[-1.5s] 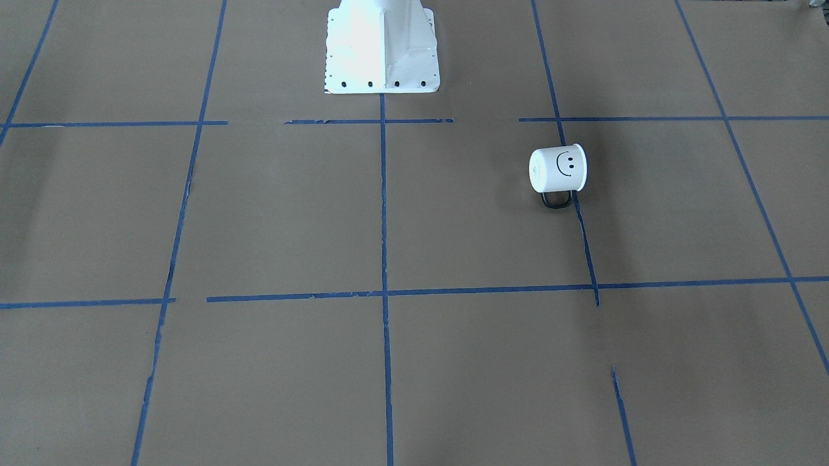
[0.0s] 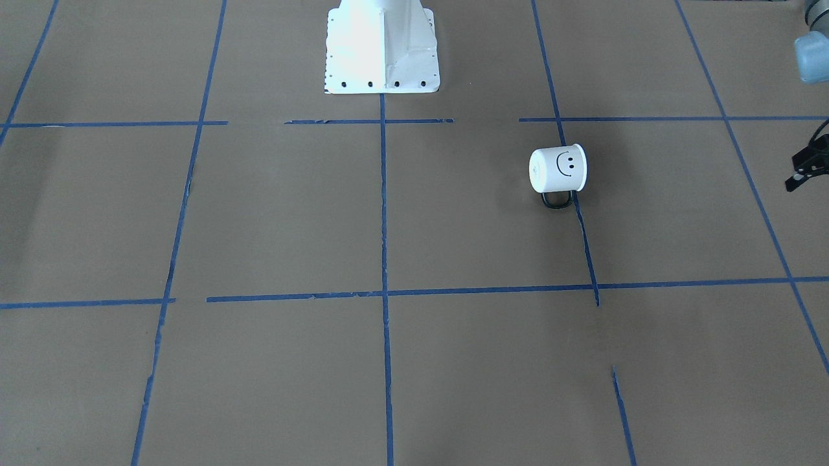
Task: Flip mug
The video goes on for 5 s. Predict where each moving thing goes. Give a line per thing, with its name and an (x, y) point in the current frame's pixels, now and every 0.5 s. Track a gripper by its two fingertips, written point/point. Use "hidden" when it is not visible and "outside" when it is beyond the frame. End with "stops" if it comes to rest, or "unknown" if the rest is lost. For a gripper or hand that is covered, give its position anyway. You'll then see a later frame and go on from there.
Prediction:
white smiley mug with black handle: (558, 171) (558, 171) (558, 171) (558, 171) (558, 171) (558, 171) (558, 171) (557, 171) (547, 168) (531, 162) (506, 166)
robot's left gripper: outside/(790, 186) (711, 200)/(671, 191) (647, 181)/(617, 176) (604, 167)/(583, 159) (597, 165)/(583, 152) (580, 173)/(568, 157) (565, 171)/(553, 155) (558, 168)/(548, 153) (556, 170)/(547, 157) (526, 155)/(525, 153) (499, 149)/(499, 148)

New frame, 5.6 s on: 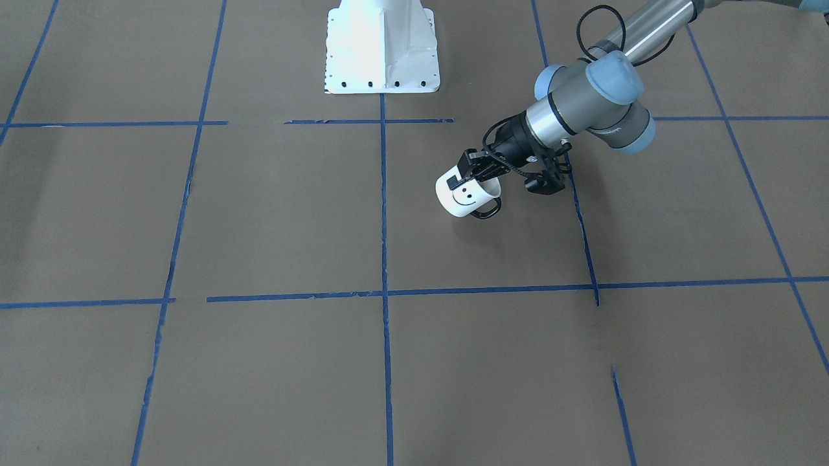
white smiley mug with black handle: (468, 192) (445, 203) (413, 204) (395, 199) (390, 191) stops
robot's left gripper: (454, 185)/(453, 185) (415, 204)/(414, 204) (384, 206)/(382, 207) (372, 198)/(371, 199) (373, 194)/(366, 195) (385, 190)/(351, 197) (438, 171)/(391, 177) (557, 196)/(507, 194) (724, 207)/(666, 200) outside/(803, 171) outside

